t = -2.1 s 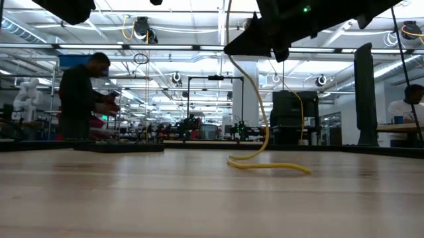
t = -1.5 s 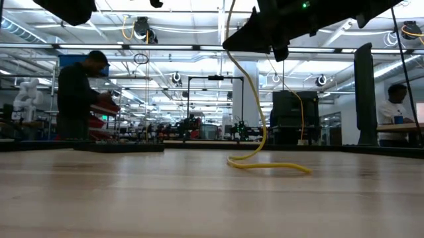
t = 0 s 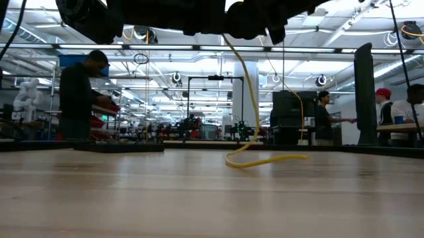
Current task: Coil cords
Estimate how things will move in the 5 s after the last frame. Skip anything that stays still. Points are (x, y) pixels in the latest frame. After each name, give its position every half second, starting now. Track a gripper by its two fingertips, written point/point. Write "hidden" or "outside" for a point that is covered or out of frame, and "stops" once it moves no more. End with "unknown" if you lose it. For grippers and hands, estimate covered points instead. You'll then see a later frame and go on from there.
yellow cord: (256, 111) (266, 114) (295, 98) (308, 92) (294, 99) (280, 105) (263, 110) (253, 110) (324, 89) (321, 88) (319, 86)
black spool: (244, 20) (246, 32) (245, 33) (244, 34) hidden hidden hidden hidden hidden hidden hidden
robot's left gripper: (232, 18)/(232, 18) (233, 27)/(233, 27) (232, 30)/(232, 30) (235, 19)/(235, 19) outside outside outside outside outside outside outside
robot's right gripper: (220, 28)/(220, 28) (231, 9)/(231, 9) (266, 0)/(266, 0) (280, 18)/(280, 18) (278, 30)/(278, 30) (265, 27)/(265, 27) (253, 20)/(253, 20) (251, 19)/(255, 21) (258, 31)/(266, 32) (267, 40)/(274, 40) (287, 39)/(294, 42)

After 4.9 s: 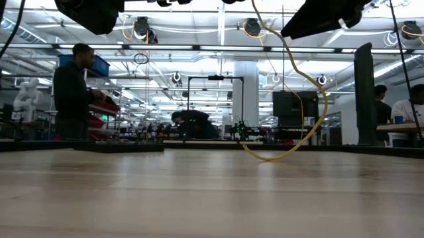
yellow cord: (319, 86) (319, 86) (320, 86) (321, 86) (321, 86) (317, 89) (311, 89) (297, 89) (281, 91) (270, 91) (270, 84)
black spool: hidden hidden hidden hidden hidden hidden hidden hidden hidden (272, 9) (272, 25)
robot's left gripper: outside outside outside outside outside outside outside outside outside outside (258, 18)/(258, 18)
robot's right gripper: (284, 35)/(291, 38) (298, 73)/(306, 77) (303, 86)/(306, 87) (302, 82)/(304, 82) (299, 73)/(301, 74) (298, 77)/(298, 77) (289, 73)/(289, 73) (273, 73)/(273, 73) (255, 59)/(255, 59) (251, 40)/(251, 40) (252, 27)/(252, 27)

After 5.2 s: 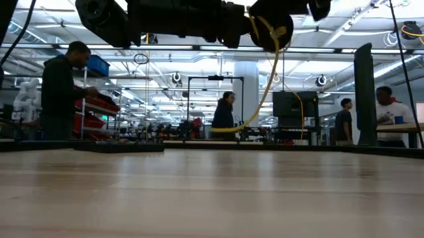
yellow cord: (270, 81) (300, 58) (320, 53) (323, 61) (307, 71) (301, 74) (316, 78) (332, 81) (347, 73) (316, 77) (320, 74)
black spool: (272, 32) (272, 35) (266, 26) (263, 3) hidden hidden hidden (278, 5) (278, 4) (276, 6) (274, 5)
robot's left gripper: (258, 22)/(258, 22) (258, 27)/(258, 27) (251, 20)/(251, 20) outside outside outside outside (259, 3)/(259, 3) outside outside outside
robot's right gripper: (253, 11)/(253, 12) outside outside (312, 13)/(312, 13) (296, 24)/(296, 24) (261, 16)/(261, 16) (255, 4)/(255, 4) outside outside (337, 36)/(339, 39) (333, 72)/(338, 74)

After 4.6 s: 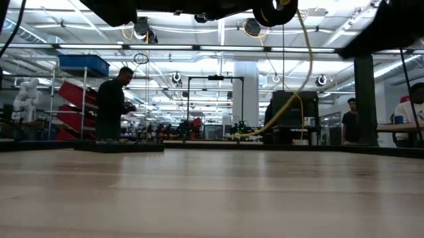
yellow cord: (306, 79) (323, 73) (327, 71) (328, 69) (328, 69) (328, 69) (327, 70) (318, 73) (296, 75) (262, 78) (258, 72)
black spool: (276, 6) (274, 5) (274, 3) (274, 2) (274, 2) (274, 1) (274, 1) (274, 1) hidden hidden (266, 1)
robot's right gripper: (340, 59)/(343, 62) (331, 74)/(336, 76) (324, 77)/(330, 79) (325, 96)/(330, 96) (318, 91)/(324, 91) (313, 91)/(317, 91) (314, 94)/(314, 94) (304, 81)/(304, 81) (290, 75)/(290, 75) (251, 77)/(251, 77) (245, 65)/(245, 65)

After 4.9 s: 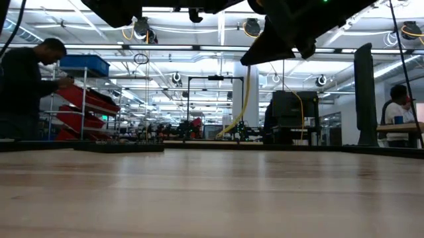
yellow cord: (249, 74) (293, 65) (311, 61) (303, 66) (299, 67) (304, 67) (305, 70) (302, 70) (304, 68) stops
robot's right gripper: (244, 63)/(244, 63) (283, 79)/(286, 79) (321, 74)/(318, 67) (332, 88)/(314, 65) (311, 88)/(294, 67) (308, 95)/(290, 78) (298, 90)/(296, 88) (293, 85)/(293, 85) (299, 88)/(292, 79) (317, 99)/(298, 82) (311, 101)/(293, 87)

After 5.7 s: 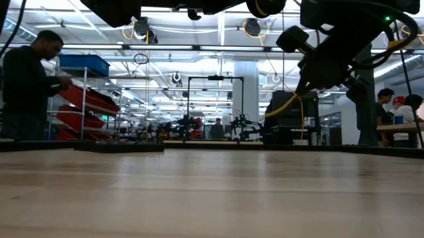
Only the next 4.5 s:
yellow cord: (309, 65) (297, 57) (284, 24) hidden hidden hidden hidden hidden hidden hidden
robot's right gripper: (297, 94)/(297, 93) (292, 72)/(292, 72) (306, 43)/(306, 43) outside outside outside outside outside outside outside

